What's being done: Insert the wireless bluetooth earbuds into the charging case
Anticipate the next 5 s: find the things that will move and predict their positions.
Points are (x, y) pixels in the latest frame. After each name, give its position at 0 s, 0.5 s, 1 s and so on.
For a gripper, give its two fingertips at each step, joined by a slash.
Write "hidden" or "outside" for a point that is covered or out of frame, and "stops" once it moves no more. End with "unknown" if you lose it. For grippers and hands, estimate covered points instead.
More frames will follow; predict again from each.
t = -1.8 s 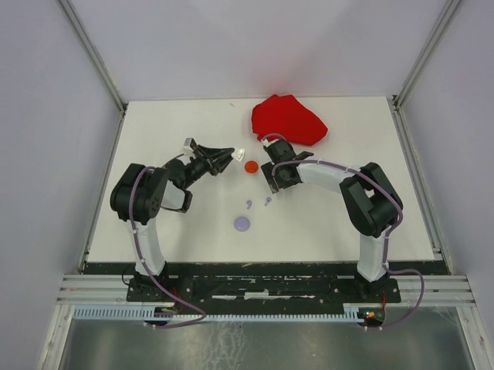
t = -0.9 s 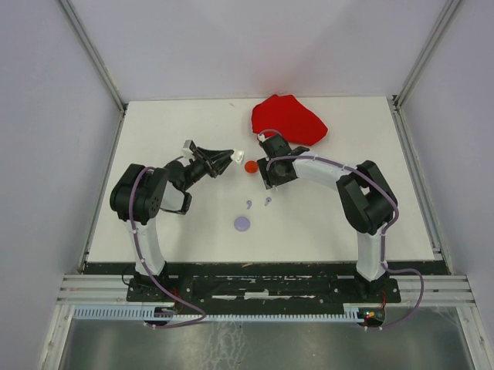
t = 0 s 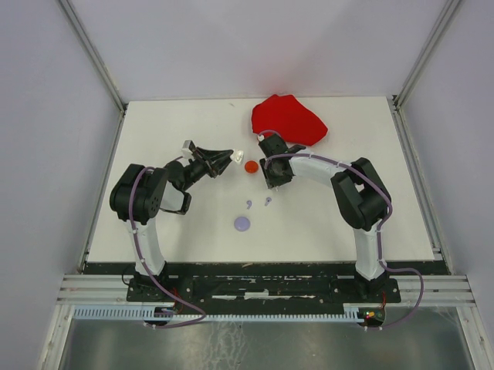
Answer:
white charging case: (237, 156) (237, 156) (237, 156) (239, 158) (247, 161) (253, 162) (255, 161) (256, 160) stops
white earbud: (276, 190) (276, 190) (276, 190) hidden hidden (260, 144) (259, 147) (259, 150) (259, 152) stops
robot's left gripper: (234, 154)/(233, 151) (234, 154)/(233, 151) (234, 154)/(233, 151) (237, 156)/(236, 153) (244, 158)/(243, 154) (252, 159)/(252, 156) (255, 159)/(254, 155) stops
robot's right gripper: (271, 186)/(279, 184) (273, 186)/(279, 184) (275, 185)/(278, 184) (267, 152)/(271, 151) (263, 147)/(266, 145) (258, 145)/(261, 142) (258, 150)/(260, 147) (258, 152)/(261, 150) (258, 153)/(261, 151) (258, 156)/(261, 153) (256, 147)/(268, 137)

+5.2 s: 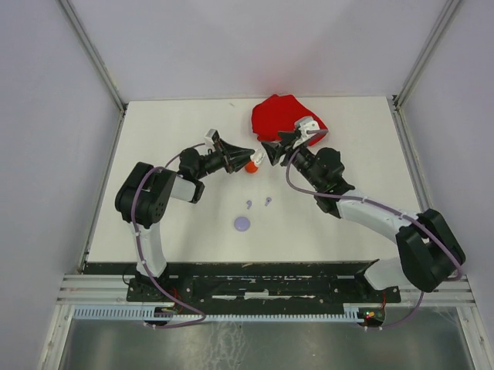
white charging case: (258, 157) (253, 148) (256, 154) (256, 156) (252, 155) (247, 155) (240, 163) (234, 170) (231, 173) stops
robot's left gripper: (256, 155)/(255, 152) (250, 147)/(249, 144) (255, 153)/(254, 149) (255, 156)/(254, 152) (255, 156)/(254, 153) (240, 155)/(239, 151) (231, 167)/(232, 164) (228, 171)/(230, 167) (225, 174)/(231, 165) (215, 166)/(222, 156) (193, 157)/(199, 145)
robot's right gripper: (262, 141)/(276, 132) (276, 159)/(298, 150) (255, 172)/(277, 159) (255, 165)/(277, 153) (262, 159)/(284, 147) (282, 161)/(307, 154) (272, 173)/(295, 163) (258, 192)/(279, 180) (255, 219)/(273, 204) (252, 231)/(269, 214) (247, 232)/(263, 213)

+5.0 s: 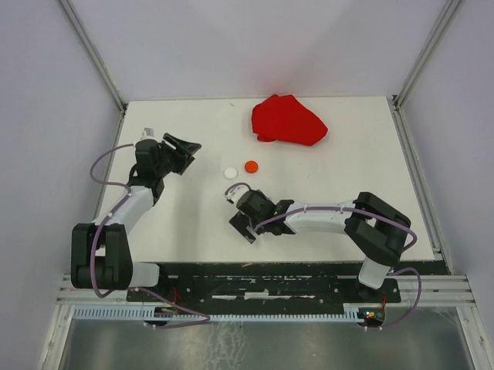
robot's right gripper: (247, 233)/(264, 214) (240, 225)/(256, 206) (235, 220)/(250, 200) (237, 221)/(250, 201) (241, 223)/(255, 202) (244, 222)/(258, 201) (244, 219)/(257, 198) (237, 212)/(250, 192) (232, 216)/(248, 199) (232, 219)/(249, 204) (228, 214)/(245, 202)

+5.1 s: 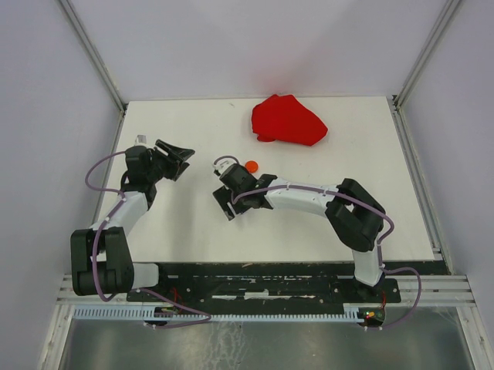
robot's right gripper: (228, 213)/(245, 202) (231, 211)/(249, 202) (232, 214)/(249, 205) (235, 213)/(248, 206) (234, 211)/(244, 204) (232, 213)/(240, 202) (229, 214)/(242, 200) (227, 213)/(243, 202) (229, 210)/(243, 202) (230, 209)/(241, 202) (238, 196)/(246, 187)

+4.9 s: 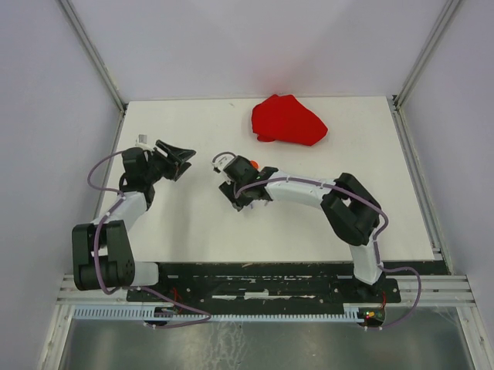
purple charging case: hidden hidden (242, 183) (244, 183) (245, 183) (245, 183) (245, 183) (247, 181) (248, 177) (247, 175) (245, 169)
robot's left gripper: (190, 163)/(194, 152) (220, 172)/(224, 163) (236, 179)/(240, 172) (239, 181)/(243, 174) (241, 182)/(244, 177) (242, 181)/(244, 178) (243, 181)/(244, 179) (243, 181)/(244, 178) (243, 175)/(244, 173) (243, 174)/(245, 171) (244, 171)/(245, 168)
robot's right gripper: (235, 204)/(245, 196) (243, 191)/(250, 182) (243, 191)/(249, 180) (244, 190)/(251, 180) (244, 189)/(251, 179) (244, 189)/(251, 179) (245, 189)/(251, 179) (246, 174)/(261, 161) (252, 171)/(271, 162) (253, 178)/(272, 169) (253, 180)/(272, 171)

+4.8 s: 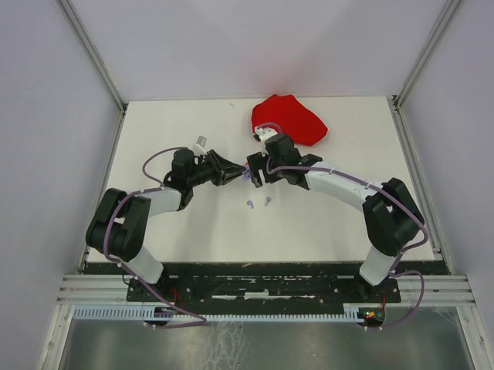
purple charging case: (247, 174) (242, 162) (237, 153) (228, 154) (225, 155) stops
robot's left gripper: (244, 171)/(245, 169) (243, 169)/(244, 167) (232, 151)/(233, 148) (223, 153)/(224, 150) (221, 154)/(222, 152) (220, 156)/(221, 153) stops
robot's right gripper: (253, 179)/(272, 171) (253, 180)/(272, 172) (260, 187)/(276, 180) (265, 196)/(278, 192) (263, 202)/(275, 199) (263, 203)/(274, 201) (261, 203)/(273, 201) (259, 202)/(270, 199) (259, 201)/(269, 199) (264, 200)/(270, 198) (265, 199)/(268, 198)

